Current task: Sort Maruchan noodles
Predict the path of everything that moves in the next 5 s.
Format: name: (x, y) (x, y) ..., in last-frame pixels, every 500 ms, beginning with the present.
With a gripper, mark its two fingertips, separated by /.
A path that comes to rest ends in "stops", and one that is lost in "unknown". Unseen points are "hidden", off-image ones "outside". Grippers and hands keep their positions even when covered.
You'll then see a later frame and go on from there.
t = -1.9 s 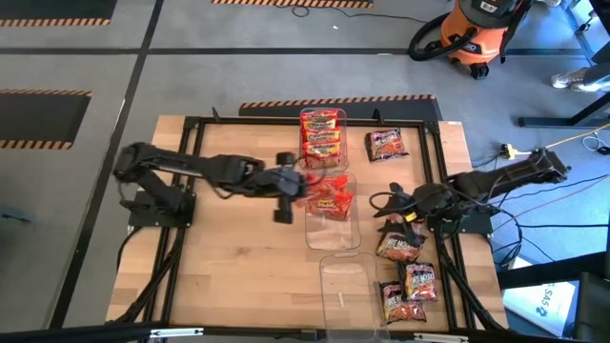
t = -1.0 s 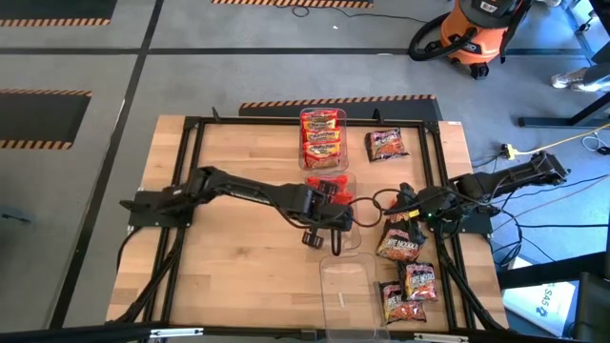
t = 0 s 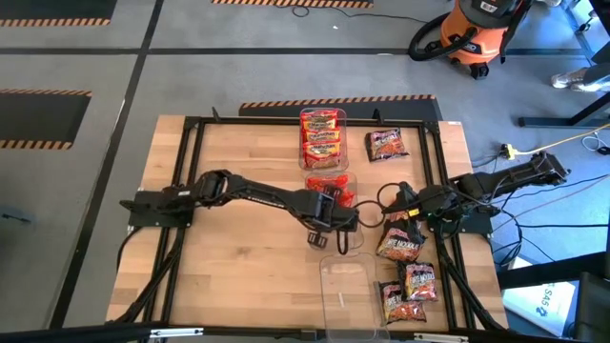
red Maruchan noodle packet: (405, 216) (405, 216) (405, 216) (405, 216) (405, 217) (404, 219) (400, 215) (393, 207) (386, 203) (381, 200) (374, 198)
robot's left gripper: (331, 213)/(329, 219) (336, 214)/(333, 224) (312, 210)/(311, 221) (301, 225)/(302, 235) (298, 233)/(298, 243) (299, 233)/(300, 244) (300, 233)/(300, 244) (300, 233)/(301, 244) (304, 234)/(305, 245) (308, 235)/(308, 246) (314, 228)/(316, 238)
robot's right gripper: (383, 226)/(382, 215) (383, 226)/(382, 215) (385, 212)/(386, 201) (397, 206)/(410, 194) (395, 217)/(407, 205) (398, 215)/(402, 210) (394, 202)/(394, 202) (391, 197)/(391, 197) (390, 195)/(390, 195) (386, 195)/(386, 195) (380, 190)/(380, 190)

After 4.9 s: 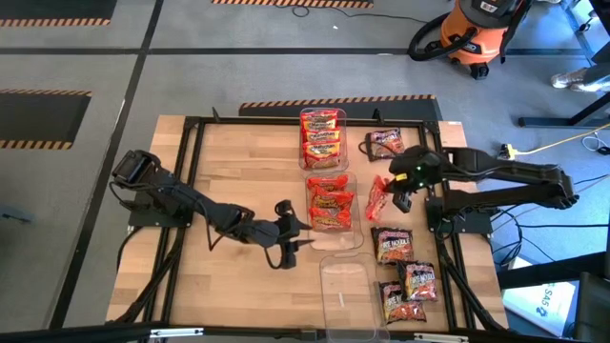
red Maruchan noodle packet: (331, 219) (331, 219) (331, 219) (332, 234) stops
red Maruchan noodle packet: (377, 198) (362, 195) (347, 197) (349, 197) (350, 196) (351, 196) (351, 196) (351, 197) (352, 198) stops
robot's left gripper: (314, 229)/(315, 240) (320, 216)/(323, 227) (326, 195)/(330, 210) (325, 197)/(329, 211) (324, 210)/(327, 224) (325, 207)/(328, 220) (327, 205)/(330, 218) (331, 185)/(337, 198) (332, 184)/(337, 196) (346, 189)/(350, 201) (350, 189)/(354, 202)
robot's right gripper: (383, 191)/(383, 191) (370, 186)/(370, 186) (358, 185)/(358, 185) (362, 188)/(362, 187) (369, 192)/(374, 175) (370, 193)/(375, 177) (368, 204)/(372, 194) (365, 202)/(367, 193) stops

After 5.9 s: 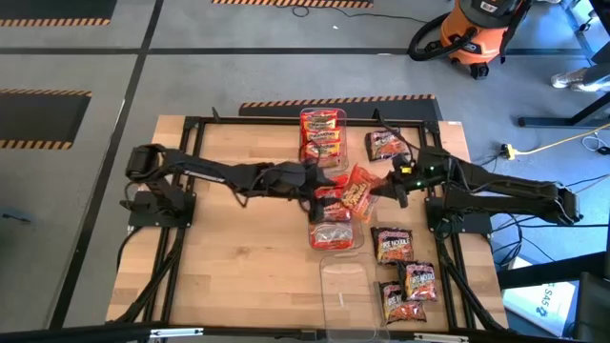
red Maruchan noodle packet: (360, 191) (352, 195) (341, 203) (327, 203) (324, 205) (303, 210) (259, 232) (260, 240) (261, 237) stops
robot's left gripper: (337, 186)/(341, 200) (319, 202)/(320, 216) (319, 197)/(321, 211) (323, 201)/(325, 217) (324, 205)/(325, 214) (304, 205)/(305, 211) (258, 233)/(259, 240) (259, 236)/(261, 244) (265, 229)/(267, 238) stops
robot's right gripper: (370, 192)/(370, 189) (365, 188)/(364, 184) (353, 207)/(351, 202) (338, 210)/(337, 204) (333, 211)/(332, 204) (343, 217)/(340, 204) (345, 228)/(342, 215) (340, 238)/(337, 224) (327, 247)/(324, 233) (325, 247)/(322, 236) (328, 242)/(328, 241)

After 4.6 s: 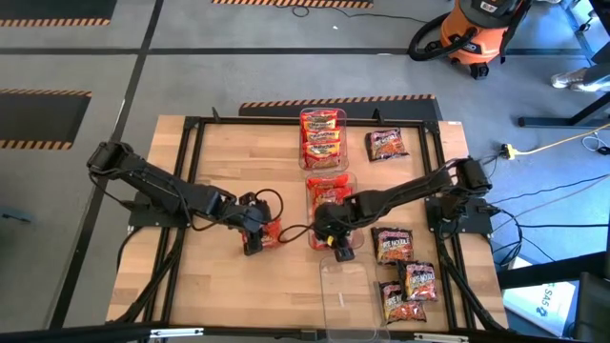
red Maruchan noodle packet: (332, 234) (336, 231) (342, 217) (336, 214) (334, 223) (334, 234) (334, 234) stops
robot's left gripper: (267, 225)/(269, 234) (268, 225)/(270, 234) (269, 225)/(271, 234) (270, 224)/(272, 234) (271, 224)/(273, 233) (272, 224)/(274, 233) (268, 239)/(270, 249) (270, 236)/(272, 246) stops
robot's right gripper: (325, 245)/(322, 238) (328, 239)/(328, 238) (332, 209)/(332, 209) (326, 209)/(326, 209) (324, 210)/(322, 205) (328, 207)/(326, 192) (335, 238)/(331, 219) (342, 246)/(341, 231) (343, 249)/(346, 236) (343, 242)/(343, 241) (333, 242)/(333, 223)

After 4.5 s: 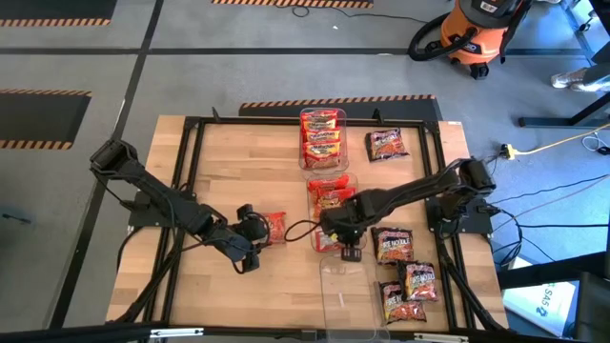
robot's left gripper: (270, 234)/(272, 244) (270, 234)/(272, 244) (271, 232)/(273, 242) (272, 231)/(273, 241) (275, 231)/(276, 241) (297, 223)/(297, 238) (329, 224)/(327, 240) (332, 231)/(329, 247) (333, 229)/(330, 245) (333, 231)/(332, 240) (332, 236)/(331, 238)
robot's right gripper: (343, 242)/(343, 241) (333, 242)/(333, 223) (332, 241)/(331, 231) (330, 235)/(330, 235) (340, 219)/(340, 219) (339, 225)/(339, 225) (337, 227)/(337, 227) (337, 228)/(337, 228) (332, 226)/(332, 226) (330, 224)/(330, 224) (336, 226)/(333, 219)

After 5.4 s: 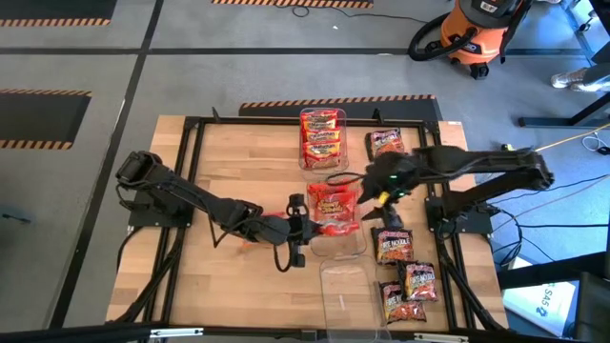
red Maruchan noodle packet: (336, 228) (344, 216) (344, 215) (339, 217) (336, 218) (335, 219) (337, 220) stops
robot's left gripper: (326, 227)/(326, 229) (332, 217)/(332, 219) (332, 214)/(333, 216) (332, 214)/(332, 216) (324, 214)/(325, 223) (283, 228)/(285, 238) (280, 231)/(282, 241) stops
robot's right gripper: (362, 221)/(358, 207) (372, 221)/(367, 206) (346, 221)/(344, 199) (336, 232)/(334, 216) (340, 222)/(339, 220) (336, 216)/(335, 214) (342, 219)/(342, 217) (337, 225)/(337, 223) (339, 227)/(338, 213) (340, 219)/(338, 204) (325, 214)/(323, 198)

